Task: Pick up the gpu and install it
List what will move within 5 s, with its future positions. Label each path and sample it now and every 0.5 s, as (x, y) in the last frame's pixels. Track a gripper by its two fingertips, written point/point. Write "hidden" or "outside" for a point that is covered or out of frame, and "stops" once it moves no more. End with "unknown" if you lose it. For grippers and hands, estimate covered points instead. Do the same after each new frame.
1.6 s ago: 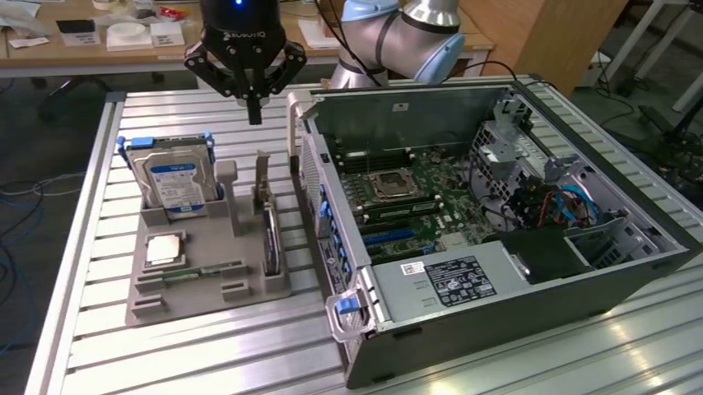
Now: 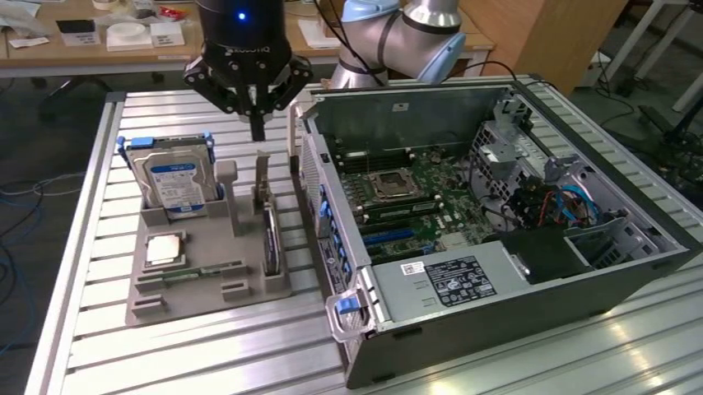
gripper: (259, 138)/(258, 138) (260, 142)/(259, 142) (260, 143)/(260, 143) (260, 145)/(260, 145) (261, 148)/(261, 148) stops

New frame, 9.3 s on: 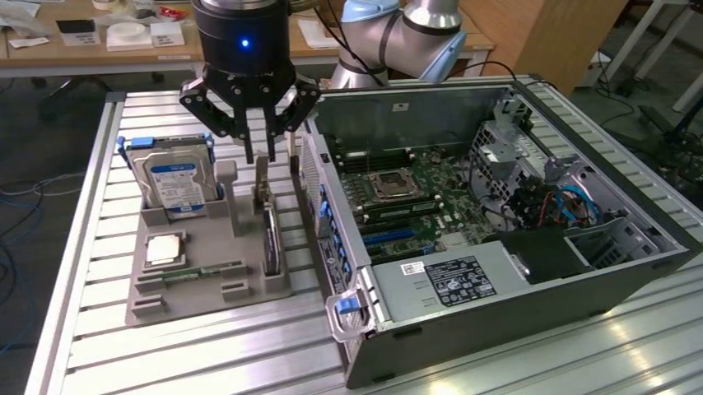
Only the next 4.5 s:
gripper: (271, 157)/(252, 158) (272, 157)/(250, 158) (276, 156)/(246, 158) (277, 161)/(246, 163) (277, 163)/(247, 165) (277, 164)/(247, 166) (277, 168)/(247, 170) stops

